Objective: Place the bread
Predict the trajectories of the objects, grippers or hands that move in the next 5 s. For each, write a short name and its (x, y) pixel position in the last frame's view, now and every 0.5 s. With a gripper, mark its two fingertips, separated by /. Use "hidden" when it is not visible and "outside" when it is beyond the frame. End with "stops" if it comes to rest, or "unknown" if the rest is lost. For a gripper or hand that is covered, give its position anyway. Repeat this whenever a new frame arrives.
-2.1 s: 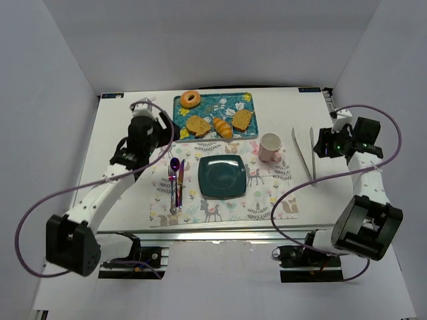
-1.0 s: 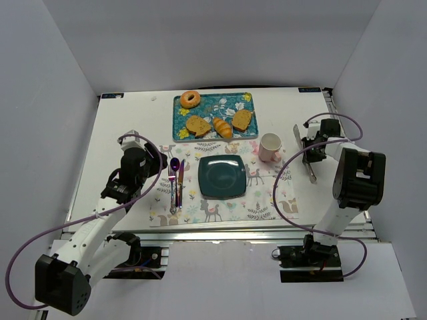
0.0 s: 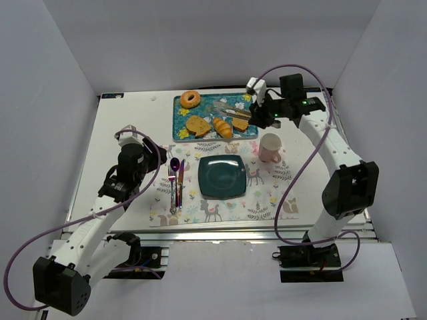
metal tongs: (246, 115) (223, 131) (225, 134) (225, 134) (224, 135) (223, 135) (230, 144) (245, 177) (248, 176) (242, 143) (245, 137)
seeded bread slice: (198, 125) (198, 125) (198, 125) (198, 125) (198, 125) (197, 125) (197, 136) (211, 171) (215, 175) stops
robot's right gripper: (249, 122)/(252, 116) (225, 138)/(226, 130) (231, 134)/(231, 126) (231, 134)/(230, 126) (228, 136)/(228, 127) (228, 133)/(228, 130) (239, 145)/(239, 142) (256, 181)/(256, 175) (254, 182)/(254, 173) (246, 136)/(250, 131) (245, 142)/(251, 139)

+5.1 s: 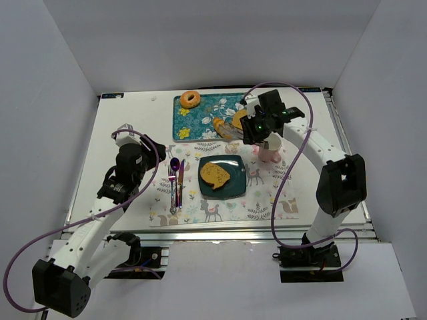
metal tongs: (245, 137) (245, 137) (246, 137) (245, 140) (246, 139) (252, 142) (257, 170) (262, 183) (263, 180) (262, 176) (269, 156)
croissant: (223, 128) (223, 128) (223, 128) (223, 128) (223, 126) (220, 130) (212, 160) (217, 175) (218, 174) stops
robot's right gripper: (244, 142)/(251, 139) (245, 143)/(253, 140) (247, 143)/(254, 140) (245, 146)/(253, 143) (247, 146)/(250, 145) (255, 140)/(257, 139) (265, 183)/(266, 179) (268, 190)/(270, 183) (267, 185)/(269, 176) (268, 183)/(271, 174) (272, 162)/(272, 162)

